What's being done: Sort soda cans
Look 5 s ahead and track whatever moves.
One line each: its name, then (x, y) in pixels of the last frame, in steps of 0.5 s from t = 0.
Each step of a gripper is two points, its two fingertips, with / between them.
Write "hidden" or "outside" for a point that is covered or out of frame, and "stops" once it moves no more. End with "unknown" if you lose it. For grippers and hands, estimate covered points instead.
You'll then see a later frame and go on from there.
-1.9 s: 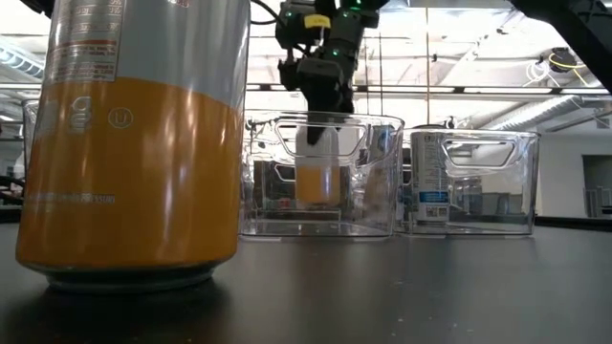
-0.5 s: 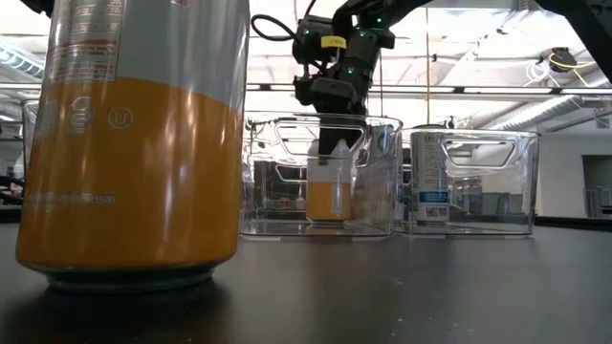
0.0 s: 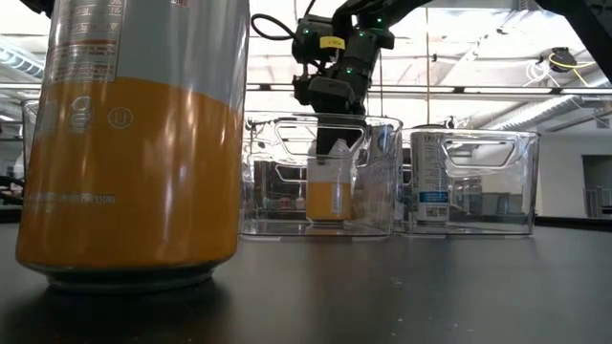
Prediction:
robot's left gripper: (144, 34)/(135, 21) (144, 34)/(135, 21) (144, 34)/(135, 21) (144, 34)/(135, 21) (144, 33)/(136, 19) (146, 28)/(139, 13) (151, 12)/outside (189, 11)/outside (223, 18)/outside (225, 13)/outside (219, 32)/outside
robot's right gripper: (314, 157)/(326, 167) (308, 146)/(321, 157) (296, 89)/(313, 110) (287, 43)/(302, 79) (360, 19)/(369, 59) outside/(366, 31) outside/(399, 22) outside/(434, 25) outside/(451, 12) outside/(451, 5) outside

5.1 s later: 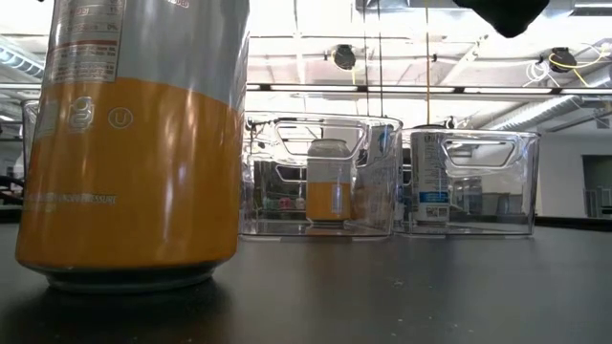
orange and white soda can: (137, 134) (137, 134) (137, 134) (137, 134) (137, 134) (137, 134) (137, 134) (138, 134) (144, 134) (146, 130) (136, 106)
robot's left gripper: (218, 29)/outside (214, 30)/outside outside outside (227, 11)/outside outside (173, 11)/outside (169, 62)/outside (183, 121)/outside (193, 126)/outside (170, 124)/(196, 25)
robot's right gripper: outside outside/(475, 1) (551, 8)/(502, 63) (577, 16)/(519, 65) (583, 11)/(522, 63) (581, 14)/(521, 65) (583, 12)/(522, 64) (583, 12)/(522, 64) (584, 11)/(522, 63) (591, 6)/(525, 61) (591, 7)/(525, 61)

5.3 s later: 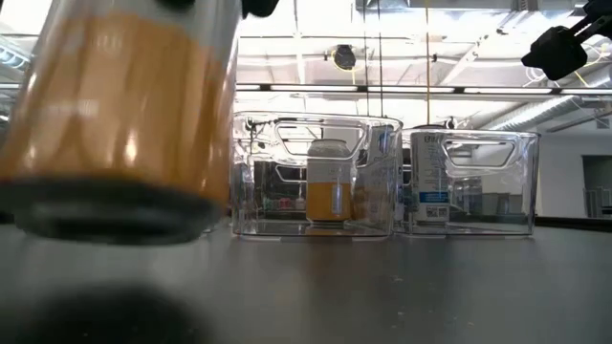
orange and white soda can: (130, 94) (205, 58) (258, 61) (278, 94) (277, 144) (281, 169) (284, 174) (284, 176) (278, 182) stops
robot's left gripper: (166, 92)/outside outside (285, 40)/outside (281, 98)/(280, 75) (281, 151)/(278, 135) (286, 170)/(282, 158) (290, 171)/(289, 159) (288, 173)/(288, 162) (283, 180)/(283, 170) (284, 170)/(283, 157) (267, 122)/(278, 99)

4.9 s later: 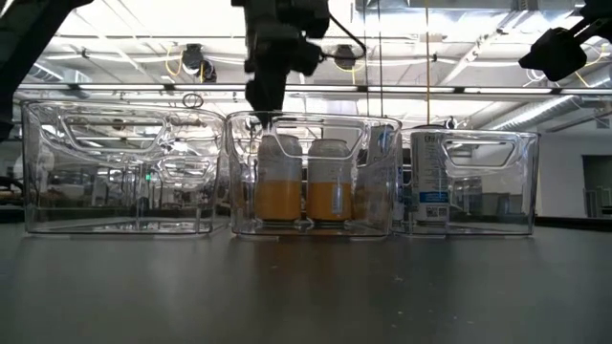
robot's left gripper: (269, 129)/(278, 107) (248, 75)/(268, 55) (164, 35)/(197, 10) outside outside outside outside outside outside outside outside
robot's right gripper: (582, 11)/(522, 63) (583, 11)/(522, 63) (584, 11)/(522, 63) (591, 6)/(525, 61) (591, 6)/(525, 61) (592, 6)/(525, 61) (599, 2)/(528, 59) stops

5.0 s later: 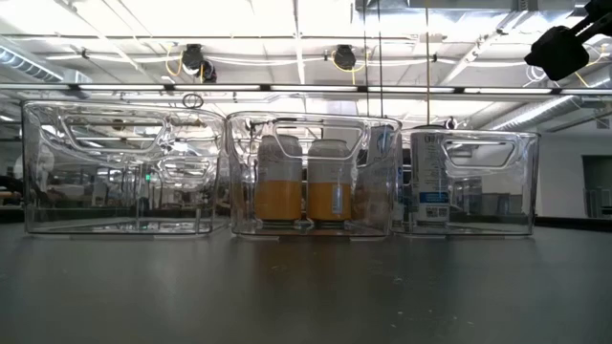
pink and white soda can: hidden hidden hidden hidden hidden hidden hidden (67, 13) (156, 76) (189, 124) (208, 167)
robot's left gripper: outside outside outside outside outside outside outside (48, 9)/outside (159, 68)/(185, 41) (190, 132)/(213, 118) (206, 157)/(230, 147)

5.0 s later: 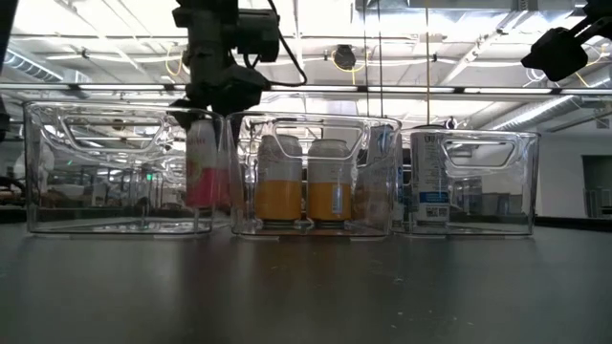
pink and white soda can: (208, 167) (210, 170) (212, 171) (212, 171) (208, 173) (199, 177) (207, 177) (213, 175) stops
robot's left gripper: (206, 157)/(230, 147) (208, 159)/(235, 148) (209, 159)/(235, 151) (209, 158)/(236, 152) (209, 157)/(238, 151) (186, 175)/(218, 172) (197, 175)/(229, 169) (207, 175)/(236, 167) stops

